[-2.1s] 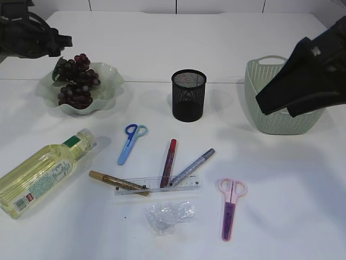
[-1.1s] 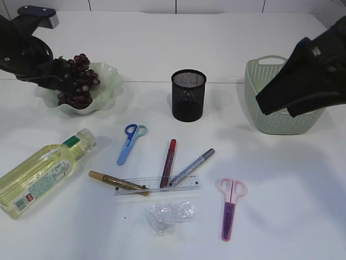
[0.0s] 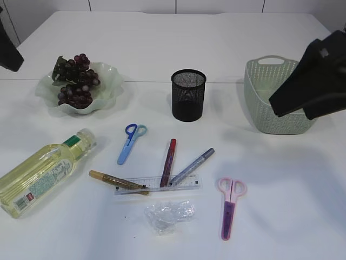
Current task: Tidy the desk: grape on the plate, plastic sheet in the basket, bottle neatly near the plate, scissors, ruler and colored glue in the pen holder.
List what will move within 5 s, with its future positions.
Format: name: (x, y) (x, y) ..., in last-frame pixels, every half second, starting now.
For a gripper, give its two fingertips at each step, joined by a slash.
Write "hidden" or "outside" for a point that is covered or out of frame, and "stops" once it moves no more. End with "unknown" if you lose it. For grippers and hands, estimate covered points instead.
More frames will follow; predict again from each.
robot's left gripper: outside/(15, 62) outside outside outside stops
robot's right gripper: (277, 109)/(304, 112) (300, 128)/(328, 130) outside outside (303, 192)/(327, 185) (279, 178)/(300, 175) (308, 190)/(330, 177) (285, 230)/(311, 209) (197, 206)/(219, 184) (173, 204)/(196, 184) (161, 210)/(183, 191)

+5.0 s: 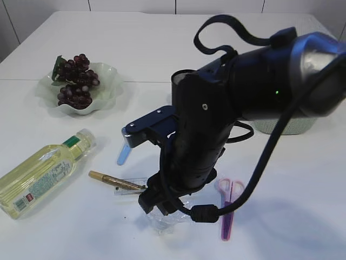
robot's right gripper: (161, 210)/(183, 191) (158, 217)/(179, 199) (143, 218)/(169, 197) (149, 213)/(173, 190) (152, 214)/(176, 191) (156, 225)/(179, 201) (156, 227)/(178, 202) (156, 231)/(177, 206) (157, 231)/(176, 208) (163, 221)/(169, 215) (165, 222)/(170, 216)

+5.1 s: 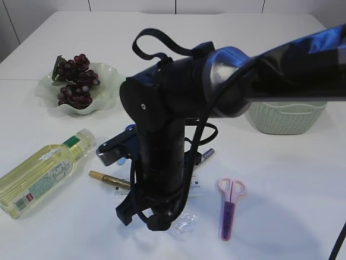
crumpled clear plastic sheet: (174, 218) (153, 191) (159, 136) (243, 76) (294, 45) (296, 56) (299, 68) (291, 67) (288, 99) (292, 105) (292, 105)
robot's right gripper: (160, 220)/(166, 215) (134, 189)/(140, 185) (150, 127)/(156, 122) (236, 62)/(243, 60) (300, 28)/(307, 27) (283, 47)/(289, 46) (294, 61)/(300, 60) (285, 57)/(299, 58) (281, 58)/(301, 59) (290, 83)/(311, 83) (285, 77)/(307, 78)

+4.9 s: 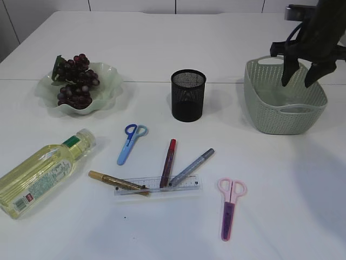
robot's left gripper: outside outside outside outside outside/(21, 122) (36, 127)/(54, 145) (49, 134)/(67, 151) (48, 144)/(65, 161) (51, 156)/(68, 172) (52, 162)/(67, 178) (53, 165)/(67, 178)
robot's right gripper: (285, 83)/(306, 84) (300, 40)/(324, 43) (344, 90)/outside outside (343, 150)/outside stops

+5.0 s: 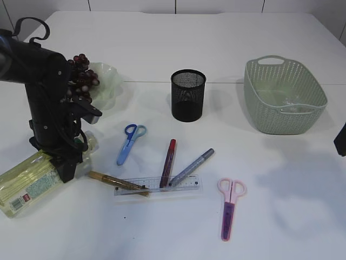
bottle of yellow liquid: (43, 175) (34, 182) (31, 170) (21, 162) (14, 143) (14, 120) (29, 106) (49, 104) (57, 107) stops
robot's left gripper: (53, 164)/(67, 177) (37, 174)/(58, 179) (36, 162)/(57, 166) (22, 151)/(46, 152) (5, 123)/(31, 123) outside/(22, 91) (24, 99)/(48, 101) (46, 88)/(68, 91) (52, 92)/(73, 94) stops

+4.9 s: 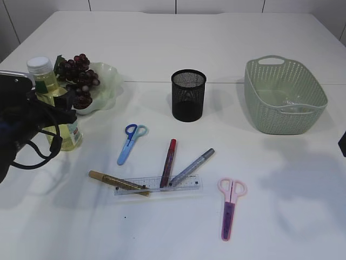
bottle of yellow liquid: (56, 107) (57, 107) (59, 104) (61, 102) stops
robot's left gripper: (50, 91)/(74, 94) (49, 92)/(74, 94) (45, 83)/(71, 86) (37, 60)/(63, 63) (26, 40)/(53, 44) (1, 33)/(31, 37) outside outside outside stops
robot's right gripper: outside outside outside outside outside (345, 151)/outside (341, 149)/outside (302, 131)/(330, 143) (313, 149)/outside (259, 179)/(295, 189) (230, 181)/(260, 188)

